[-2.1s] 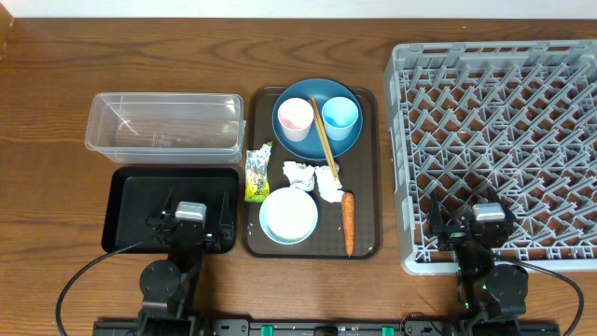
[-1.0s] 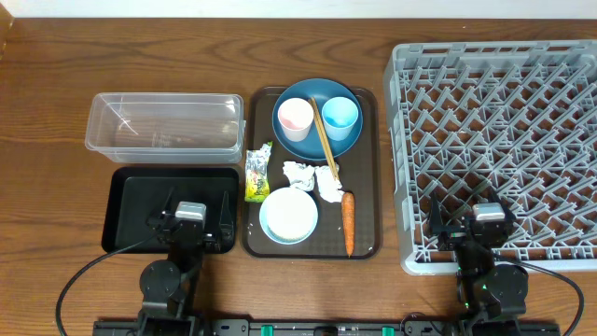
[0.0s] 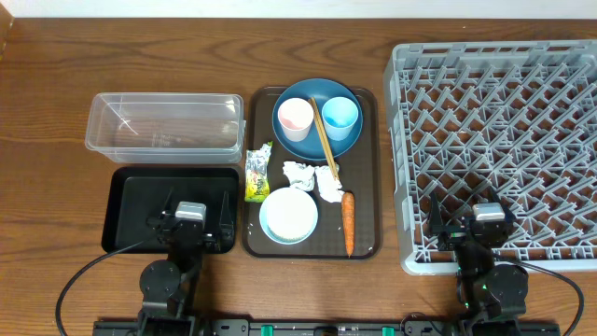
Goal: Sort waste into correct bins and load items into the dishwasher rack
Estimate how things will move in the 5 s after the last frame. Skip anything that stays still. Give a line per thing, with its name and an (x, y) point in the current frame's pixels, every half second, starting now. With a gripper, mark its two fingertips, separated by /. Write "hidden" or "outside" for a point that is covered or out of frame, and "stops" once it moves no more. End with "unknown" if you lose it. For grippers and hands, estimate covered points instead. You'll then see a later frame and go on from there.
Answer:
left gripper: (171, 190)/(226, 192) (171, 190)/(226, 192) (171, 190)/(226, 192) (171, 189)/(225, 192) (177, 182)/(219, 195) (209, 170)/(217, 203) (215, 168)/(220, 203) (220, 167)/(225, 203) (243, 168)/(245, 205) (246, 162)/(254, 193) (243, 161)/(273, 172)

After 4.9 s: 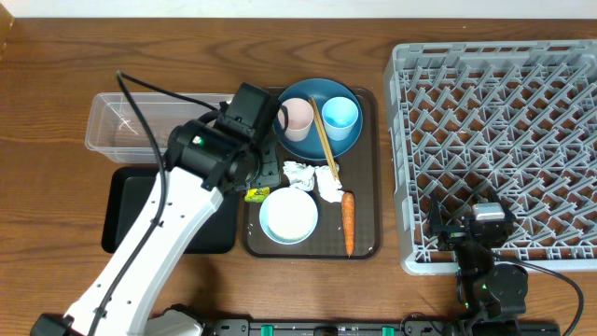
left gripper: (243, 161)/(272, 172) (246, 161)/(277, 172) (246, 161)/(276, 172) (246, 160)/(275, 170) (246, 162)/(275, 172) (247, 166)/(275, 174) (248, 168)/(273, 176) (249, 169)/(271, 177) (253, 171)/(266, 176) (249, 165)/(257, 168) (239, 155)/(246, 157)

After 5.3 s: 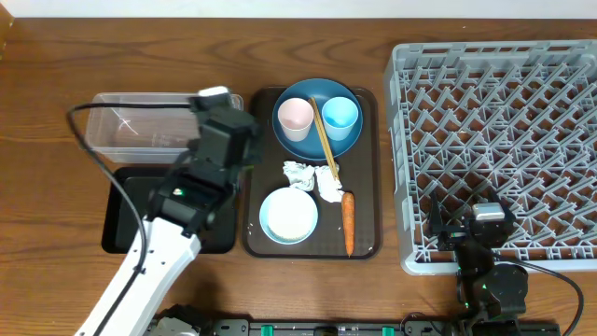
yellow-green foil wrapper: (236, 149) (173, 131) (154, 135) hidden (154, 137) stops
left gripper: (232, 148)/(240, 150) (170, 133)/(176, 128) (143, 135)/(161, 118) (173, 139)/(197, 117) (263, 170)/(283, 182) (287, 175)/(310, 193) (291, 173)/(312, 185) (295, 173)/(305, 179) (294, 171)/(301, 175) (235, 148)/(243, 151) (198, 136)/(207, 136)

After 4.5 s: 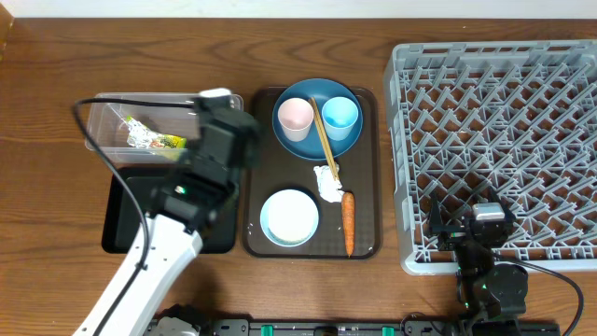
left gripper: (235, 148)/(243, 151) (198, 136)/(207, 136) (181, 134)/(207, 128) (214, 144)/(244, 152) (268, 162)/(292, 179) (298, 172)/(322, 187) (308, 176)/(330, 189) (311, 176)/(332, 189) (313, 175)/(334, 188) stops

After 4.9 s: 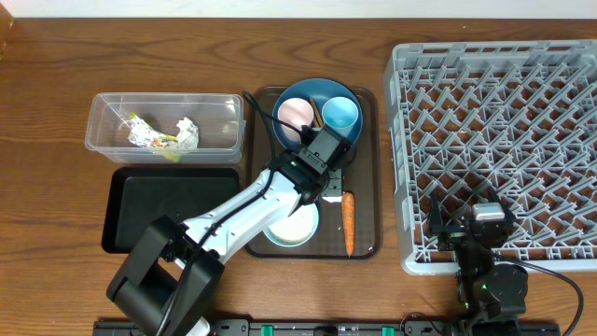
crumpled white napkin: (328, 184) hidden hidden hidden hidden (328, 184) hidden hidden hidden (227, 136) hidden
left gripper: (316, 176)/(338, 189) (319, 178)/(339, 189) (321, 179)/(340, 189) (326, 182)/(333, 187) (325, 182)/(333, 187) (324, 182)/(331, 186) (299, 171)/(307, 174) (234, 142)/(242, 143) (211, 134)/(227, 129) (215, 144)/(241, 141) (262, 186)/(286, 206)

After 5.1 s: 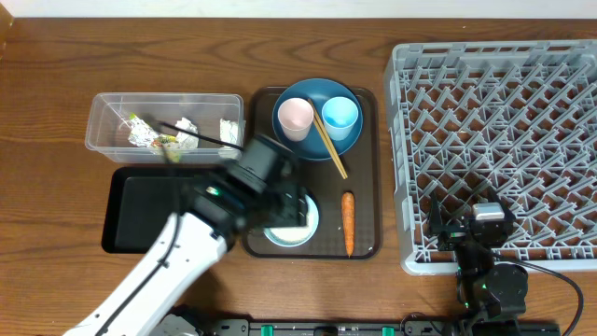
orange carrot: (348, 223) hidden hidden hidden hidden hidden hidden (311, 209) (209, 189) (159, 206) (154, 223)
left gripper: (280, 198)/(301, 218) (339, 223)/(368, 227) (337, 223)/(365, 225) (337, 223)/(361, 224) (340, 223)/(357, 223) (342, 223)/(354, 223) (343, 220)/(356, 220) (305, 211)/(317, 208) (204, 194)/(214, 185) (156, 211)/(164, 201) (150, 228)/(158, 217)

